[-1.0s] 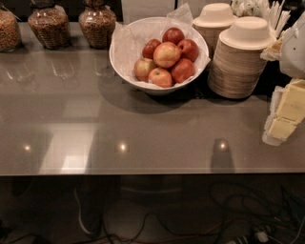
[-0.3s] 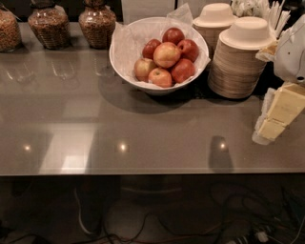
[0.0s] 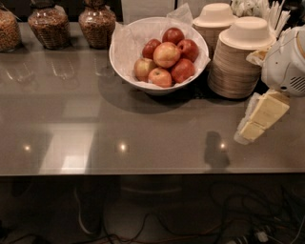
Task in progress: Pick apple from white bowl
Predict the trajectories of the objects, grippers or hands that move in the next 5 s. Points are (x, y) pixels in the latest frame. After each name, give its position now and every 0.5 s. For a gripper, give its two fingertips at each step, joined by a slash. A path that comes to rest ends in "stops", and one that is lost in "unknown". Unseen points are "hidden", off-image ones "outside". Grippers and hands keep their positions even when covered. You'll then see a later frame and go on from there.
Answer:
white robot gripper with yellow fingers: (241, 141)/(247, 59) (208, 120)/(228, 42) (188, 104)/(214, 30) (175, 91)/(202, 22) (165, 81)/(192, 17) (168, 83)/(192, 22) (164, 81)/(190, 24) (159, 78)/(186, 26) (154, 75)/(177, 30) (151, 73)/(173, 33) (151, 71)/(172, 35)

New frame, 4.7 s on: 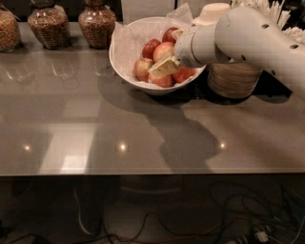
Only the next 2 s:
white robot gripper with yellow fingers: (150, 72)/(172, 34) (151, 70)/(172, 35) (152, 69)/(172, 37) (154, 67)/(172, 38) (156, 65)/(173, 40)

